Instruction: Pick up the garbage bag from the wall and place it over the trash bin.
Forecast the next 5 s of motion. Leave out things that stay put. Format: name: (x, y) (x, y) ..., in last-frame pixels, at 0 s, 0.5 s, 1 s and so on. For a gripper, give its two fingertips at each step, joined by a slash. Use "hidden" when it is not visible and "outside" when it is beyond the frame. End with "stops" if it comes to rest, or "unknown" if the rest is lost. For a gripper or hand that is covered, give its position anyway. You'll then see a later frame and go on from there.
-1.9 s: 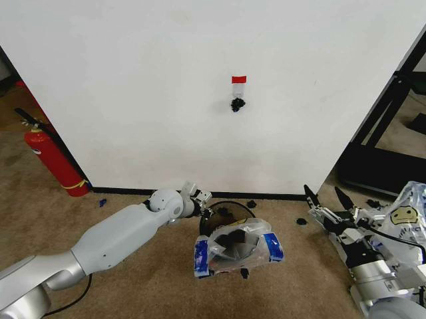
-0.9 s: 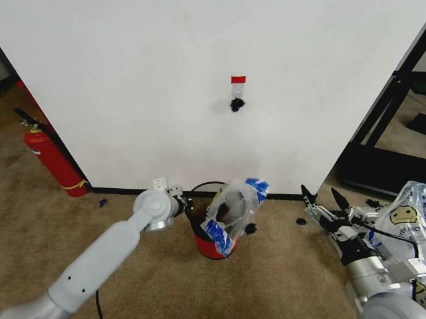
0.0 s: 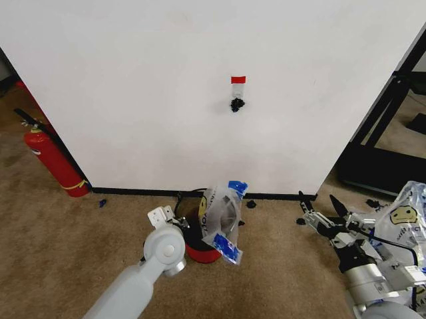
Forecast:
translucent printed garbage bag: (222, 221) (227, 227) (237, 237) (242, 243) stops
red and black trash bin: (203, 226) (208, 235) (217, 239) (222, 242) stops
robot's left gripper: (180, 222)/(180, 222) (185, 231)/(185, 231) (193, 234)/(194, 233) (190, 237)/(202, 229) (177, 212)/(200, 202) (230, 190)/(255, 208) (252, 195)/(265, 220) (248, 198)/(254, 217) (252, 208)/(254, 215) (254, 208)/(256, 215) (254, 207)/(254, 207)
robot's right gripper: (330, 195)/(304, 193) (327, 198)/(301, 195) (328, 198)/(301, 195) (329, 196)/(302, 193) (336, 199)/(309, 194) (381, 218)/(348, 205) (384, 222)/(350, 208) (384, 216)/(349, 204) (382, 214)/(348, 202) (382, 215)/(348, 202) (350, 222)/(320, 213)

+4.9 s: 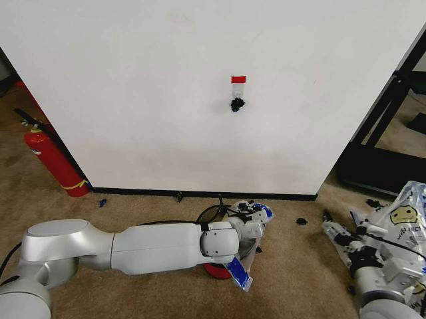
translucent printed garbage bag: (242, 242) (242, 241) (242, 241) (241, 241) (241, 241) (241, 242) (242, 242) (249, 238) (251, 235) (250, 233) (247, 232)
red and black trash bin: (222, 242) (222, 242) (222, 242) (222, 242) (222, 242) (222, 242) (224, 242) (234, 241) (243, 243) (252, 241) (253, 237)
robot's left gripper: (255, 207)/(255, 208) (253, 204)/(253, 204) (253, 205)/(253, 205) (252, 204)/(252, 204) (251, 203)/(251, 203) (252, 204)/(252, 205) (252, 204)/(252, 205) (247, 196)/(247, 196) (232, 191)/(232, 191) (218, 191)/(218, 191) (208, 198)/(208, 198)
robot's right gripper: (358, 221)/(327, 211) (304, 225)/(279, 226) (278, 232)/(255, 234) (272, 234)/(250, 232) (259, 232)/(240, 228) (251, 234)/(239, 231) (248, 233)/(248, 233) (259, 232)/(259, 232) (268, 237)/(268, 237) (277, 231)/(277, 231) (281, 230)/(281, 230)

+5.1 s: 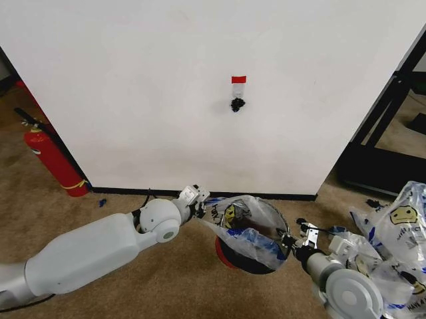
translucent printed garbage bag: (246, 231) (249, 227) (252, 223) (255, 219) (256, 220) stops
red and black trash bin: (252, 237) (255, 231) (257, 226) (260, 221) (260, 222) (261, 223) (262, 225) (262, 225) (262, 225) (262, 223) (263, 221)
robot's left gripper: (204, 200)/(204, 200) (204, 220)/(204, 220) (200, 218)/(208, 223) (196, 202)/(217, 203) (192, 200)/(215, 197) (205, 180)/(229, 180) (257, 223)/(283, 243) (253, 221)/(273, 241) (254, 225)/(264, 234) (258, 229)/(259, 230) (252, 249)/(252, 249)
robot's right gripper: (279, 229)/(279, 229) (281, 222)/(281, 222) (286, 222)/(286, 222) (288, 222)/(288, 222) (287, 223)/(287, 223) (289, 224)/(289, 224) (289, 225)/(289, 225) (289, 225)/(288, 225) (287, 224)/(287, 224) (288, 223)/(288, 223) (291, 224)/(291, 224)

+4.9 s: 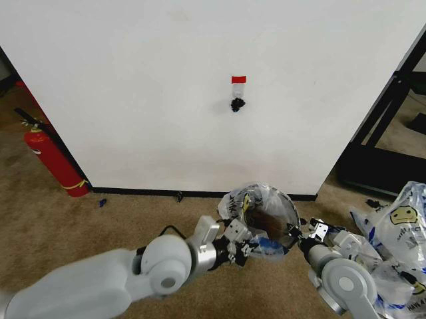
robot's left gripper: (256, 245)/(256, 246) (253, 257)/(253, 257) (246, 253)/(246, 253) (242, 253)/(242, 253) (226, 246)/(235, 258) (230, 229)/(254, 254) (207, 192)/(227, 186) (209, 205)/(228, 197) (219, 209)/(233, 204) (226, 206)/(229, 205) (226, 206)/(226, 206)
robot's right gripper: (290, 224)/(290, 224) (292, 224)/(292, 224) (292, 226)/(292, 226) (290, 227)/(290, 227) (293, 227)/(293, 227) (299, 227)/(299, 227) (294, 221)/(294, 221) stops

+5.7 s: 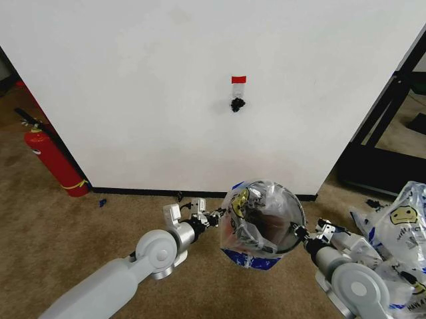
robot's left gripper: (224, 211)/(225, 211) (205, 192)/(220, 192) (244, 212)/(248, 214) (264, 221)/(265, 221) (260, 218)/(260, 218) (271, 222)/(271, 222) (271, 226)/(272, 226) (263, 224)/(263, 224) (260, 218)/(261, 219) (247, 211)/(247, 211) (244, 217)/(244, 217)

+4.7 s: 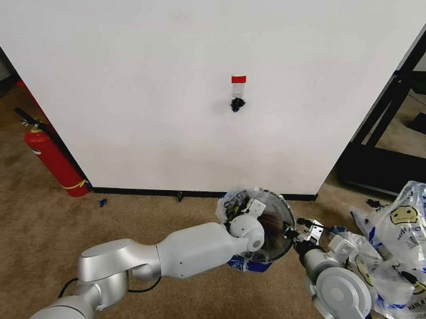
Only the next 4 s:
translucent printed garbage bag: (255, 228) (258, 225) (258, 224) (258, 224) (250, 225) (236, 227) (232, 225) (230, 225) (228, 225)
red and black trash bin: (258, 227) (261, 223) (261, 223) (260, 223) (253, 224) (240, 227) (236, 228) stops
robot's left gripper: (243, 212)/(243, 212) (250, 224)/(250, 224) (271, 213)/(271, 213) (242, 203)/(242, 203) (200, 186)/(202, 186) (177, 192)/(193, 192) (166, 192)/(192, 192) (162, 192)/(189, 192) (125, 176)/(152, 173)
robot's right gripper: (288, 221)/(287, 221) (289, 222)/(289, 222) (284, 226)/(284, 226) (287, 228)/(287, 228) (280, 232)/(280, 231) (264, 232)/(264, 232) (265, 233)/(259, 227) (275, 231)/(262, 217) (316, 205)/(289, 198)

